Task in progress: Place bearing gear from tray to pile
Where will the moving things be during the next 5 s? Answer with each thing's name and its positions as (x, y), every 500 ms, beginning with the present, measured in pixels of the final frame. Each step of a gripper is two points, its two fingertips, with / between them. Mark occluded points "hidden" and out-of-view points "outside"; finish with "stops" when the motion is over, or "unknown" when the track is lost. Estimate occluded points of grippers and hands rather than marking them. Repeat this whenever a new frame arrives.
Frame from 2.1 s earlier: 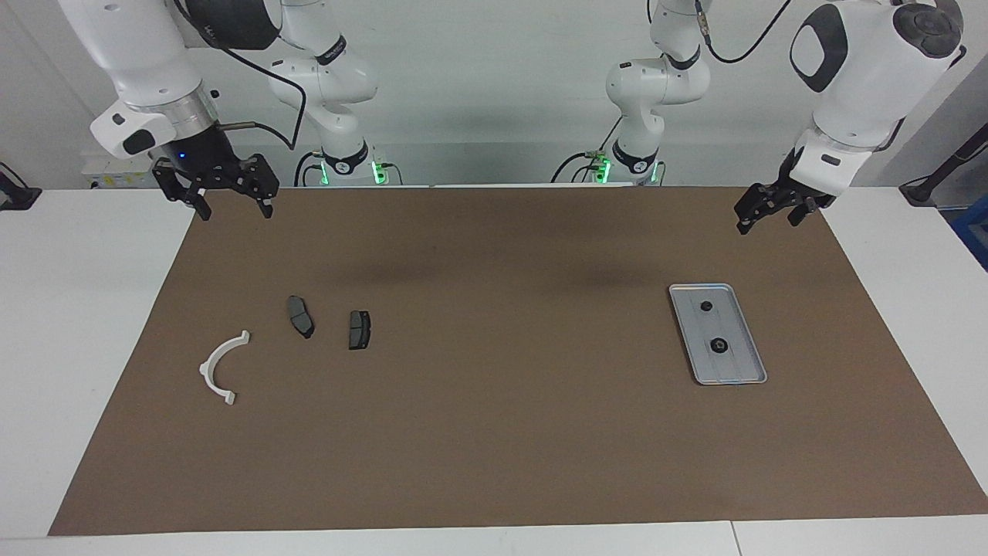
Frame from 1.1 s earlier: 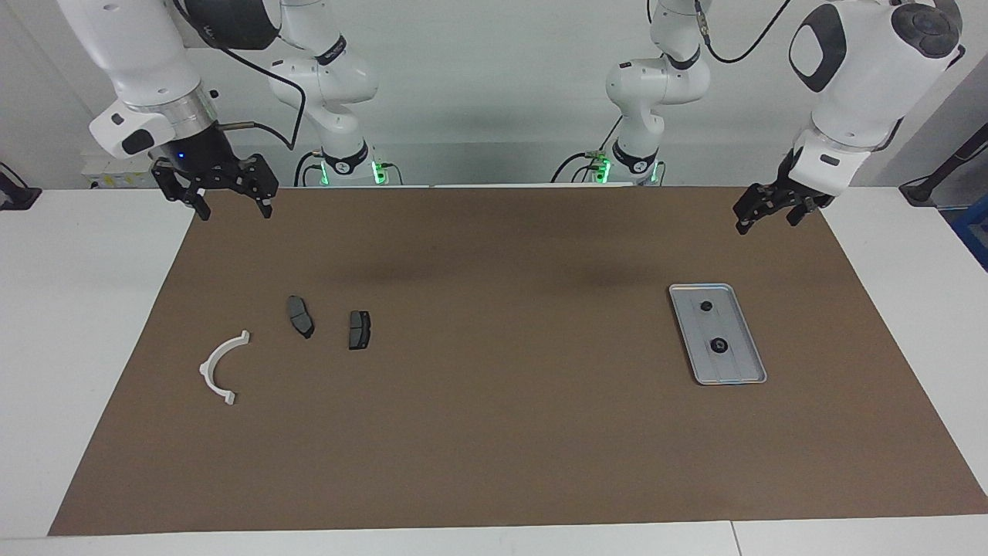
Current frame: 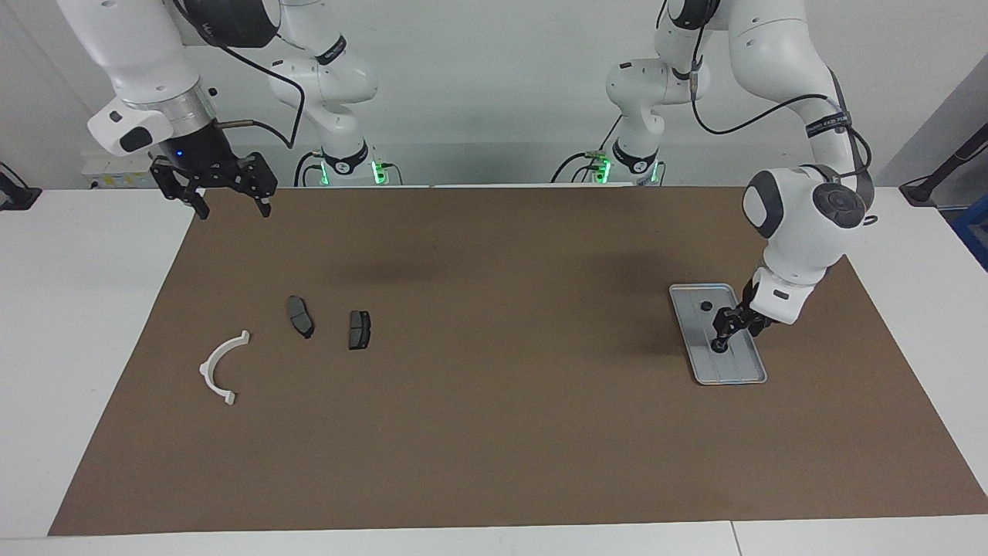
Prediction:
larger black bearing gear: (718, 344) (718, 344) (718, 344) (718, 344) (718, 344) (718, 344) (718, 344) (648, 336) (556, 328) (541, 328) (542, 327)
robot's left gripper: (724, 341)/(753, 334) (730, 347)/(753, 340) (720, 348)/(743, 341) (717, 349)/(739, 342) (710, 350)/(732, 343) (710, 350)/(731, 343) (713, 348)/(726, 344) (632, 346)/(645, 338) (538, 330)/(551, 323) stops
robot's right gripper: (207, 215)/(264, 213) (207, 214)/(265, 212) (208, 213)/(265, 211) (212, 213)/(269, 211) (216, 212)/(271, 210) (217, 212)/(273, 210) (219, 212)/(275, 209) (219, 212)/(275, 209) (219, 212)/(275, 209) (220, 212)/(276, 210) (269, 219)/(318, 221)

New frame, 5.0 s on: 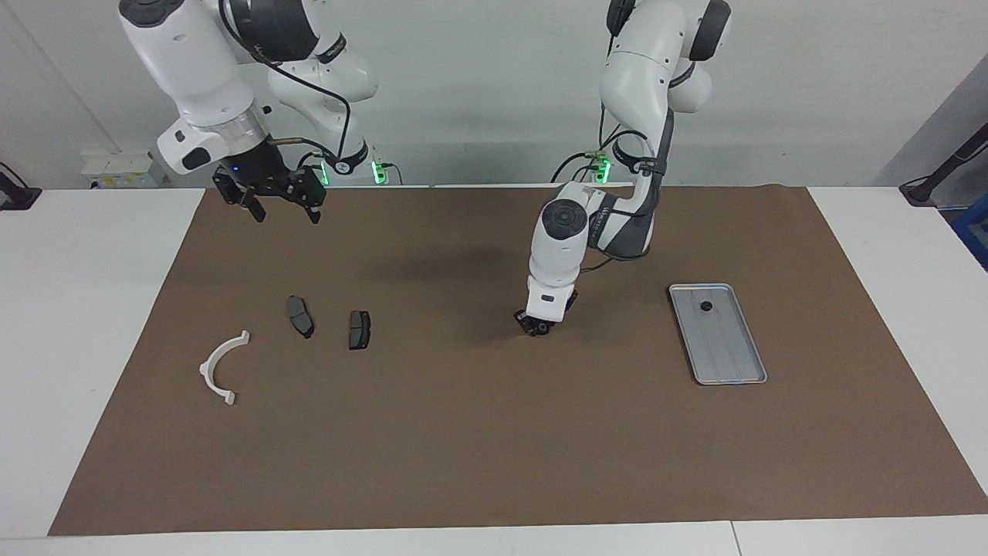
larger black bearing gear: (542, 327) (542, 327) (542, 327) (542, 327) (542, 327) (542, 327) (542, 327) (541, 327) (539, 326) (528, 325) (498, 324)
robot's left gripper: (533, 335)/(549, 325) (569, 325)/(604, 307) (670, 306)/(709, 298) (687, 308)/(720, 305) (695, 307)/(722, 303) (699, 306)/(718, 302) (699, 307)/(718, 303) (699, 307)/(717, 304) (702, 307)/(713, 305) (702, 307)/(711, 306) (681, 309)/(690, 306)
robot's right gripper: (264, 218)/(314, 219) (320, 234)/(367, 237) (413, 251)/(456, 258) (485, 280)/(524, 293) (515, 308)/(553, 323) (520, 318)/(557, 333) (523, 316)/(558, 329) (528, 322)/(550, 331) (533, 324)/(547, 330) (527, 328)/(541, 333) (467, 319)/(484, 322)

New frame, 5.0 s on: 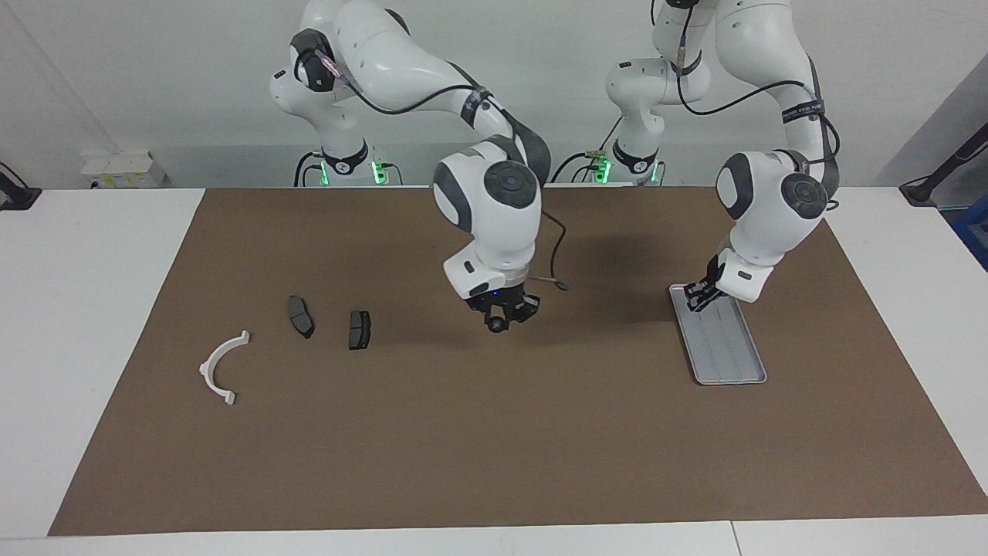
larger black bearing gear: (496, 324) (354, 346) (295, 382) (281, 401) stops
smaller black bearing gear: (696, 306) (581, 318) (542, 331) stops
robot's left gripper: (674, 310)/(683, 306) (551, 320)/(560, 316) (540, 336)/(548, 331) (606, 319)/(639, 297) (726, 235)/(766, 221) (726, 238)/(766, 226) (727, 244)/(770, 235) stops
robot's right gripper: (458, 318)/(475, 321) (323, 344)/(343, 341) (289, 385)/(308, 381) (273, 404)/(290, 399) (271, 406)/(301, 397) (338, 349)/(386, 347) (466, 287)/(510, 298) (520, 295)/(560, 308) (521, 314)/(560, 327) (524, 322)/(558, 334) (535, 330)/(548, 334)

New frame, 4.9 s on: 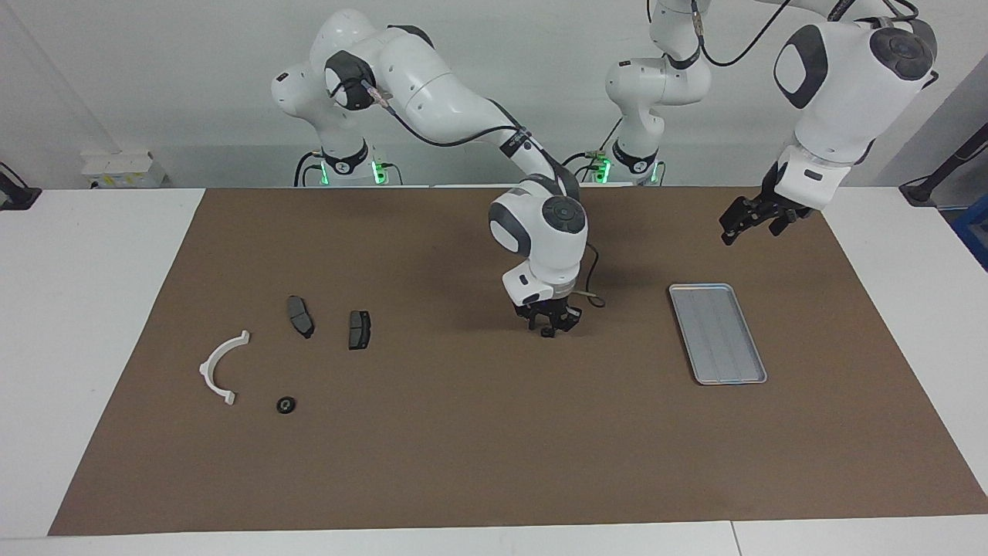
smaller black bearing gear: (546, 332) (540, 332) (454, 356) (345, 394) (330, 406) stops
robot's right gripper: (532, 328)/(552, 335) (534, 332)/(544, 335) (435, 343)/(447, 345) (333, 393)/(346, 391) (327, 409)/(339, 407) (317, 410)/(347, 405) (296, 395)/(346, 387) (267, 364)/(320, 358) (242, 246)/(299, 242) (239, 191)/(295, 187) (237, 196)/(292, 193)

